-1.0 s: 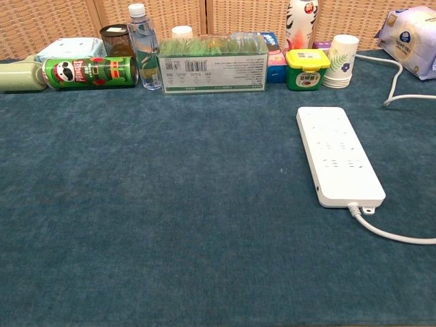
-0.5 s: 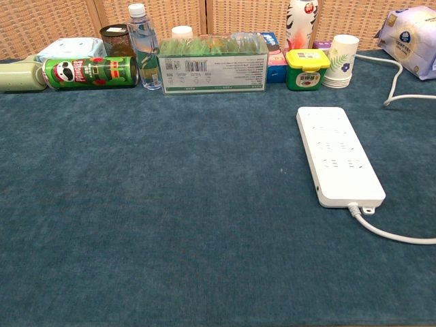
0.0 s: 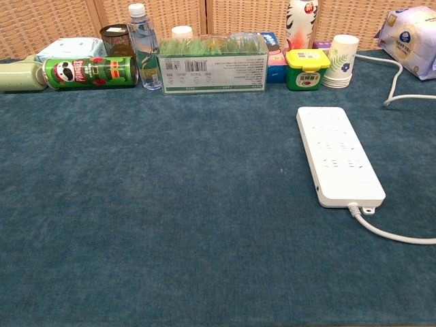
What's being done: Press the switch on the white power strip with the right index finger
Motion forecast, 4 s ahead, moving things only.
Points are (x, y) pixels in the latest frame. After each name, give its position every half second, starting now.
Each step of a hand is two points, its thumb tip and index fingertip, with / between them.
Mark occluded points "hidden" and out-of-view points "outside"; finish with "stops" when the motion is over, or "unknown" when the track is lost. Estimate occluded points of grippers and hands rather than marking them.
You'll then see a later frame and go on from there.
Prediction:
right robot hand: outside (422, 120)/(375, 114) (397, 162)/(357, 155) (380, 181)/(347, 176) (377, 181)/(347, 178) (376, 181)/(348, 179) (375, 183)/(348, 180) (388, 168)/(359, 144) (420, 127)/(385, 49)

